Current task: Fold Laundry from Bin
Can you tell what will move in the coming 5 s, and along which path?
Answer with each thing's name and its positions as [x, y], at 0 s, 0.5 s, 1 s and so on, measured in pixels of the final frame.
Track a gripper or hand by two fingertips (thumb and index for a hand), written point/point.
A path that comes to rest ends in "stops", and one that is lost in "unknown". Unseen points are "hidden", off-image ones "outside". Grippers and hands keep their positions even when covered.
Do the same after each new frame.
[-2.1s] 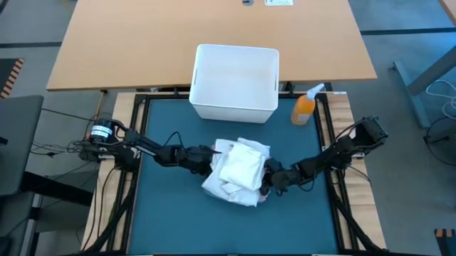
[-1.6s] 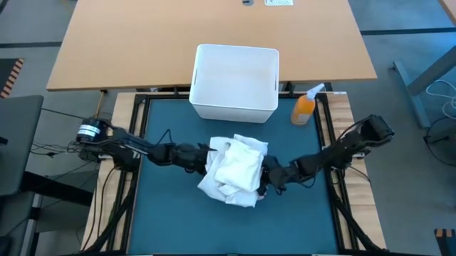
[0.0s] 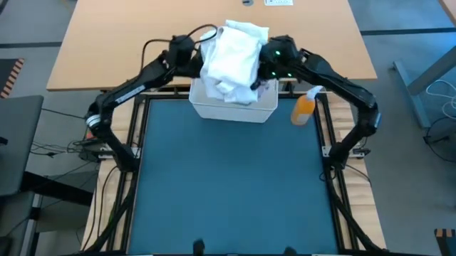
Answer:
small folded white cloth: [233, 58] [232, 63] [230, 68] [230, 73] [230, 75] [232, 75] [221, 78] [216, 80] stops
large folded white towel: [232, 63] [229, 67] [227, 71] [225, 74] [224, 75] [226, 75] [224, 77] stops
folded pink towel: [251, 74] [249, 78] [247, 81] [246, 83] [247, 84] [250, 84] stops
hand on the left: outside [209, 245]/[199, 235] outside outside outside [190, 246]/[178, 230] [176, 240]/[164, 226] outside outside outside outside
hand on the right: outside outside outside outside outside outside outside outside [281, 235]/[291, 228] [290, 247]/[298, 230] outside
robot's left gripper: [232, 75]/[232, 76] [230, 69]/[231, 69] [217, 78]/[219, 80] [206, 72]/[208, 74] [218, 76]/[220, 78] [221, 73]/[221, 73] [210, 59]/[211, 59] [217, 76]/[217, 76] [232, 88]/[232, 88] [236, 87]/[236, 87] [227, 78]/[227, 78]
robot's right gripper: [243, 76]/[245, 75] [242, 73]/[243, 71] [244, 85]/[245, 84] [246, 87]/[248, 85] [252, 88]/[254, 87] [252, 88]/[253, 87] [252, 88]/[253, 87] [252, 88]/[253, 86] [252, 89]/[257, 83] [257, 81]/[259, 73] [263, 82]/[266, 73]

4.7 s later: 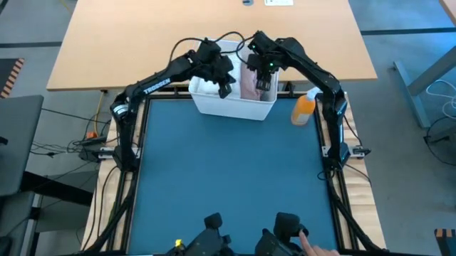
small folded white cloth: [216, 80] [216, 80] [216, 80] [219, 84] [218, 89] stops
large folded white towel: [222, 78] [222, 78] [223, 78] [225, 81] [224, 86] stops
robot's left gripper: [236, 80]/[236, 80] [206, 76]/[206, 76] [189, 83]/[190, 83] [191, 83]/[196, 85] [191, 93]/[195, 96] [186, 83]/[190, 86] [199, 93]/[201, 98] [210, 146]/[210, 154] [191, 146]/[191, 153] [177, 144]/[176, 150] [176, 145]/[176, 151]
robot's right gripper: [260, 78]/[262, 69] [272, 80]/[277, 73] [274, 85]/[282, 81] [272, 88]/[280, 84] [272, 88]/[276, 86] [273, 88]/[278, 85] [269, 93]/[274, 87] [262, 137]/[263, 135] [270, 144]/[271, 143] [279, 145]/[279, 144] [287, 142]/[287, 141]

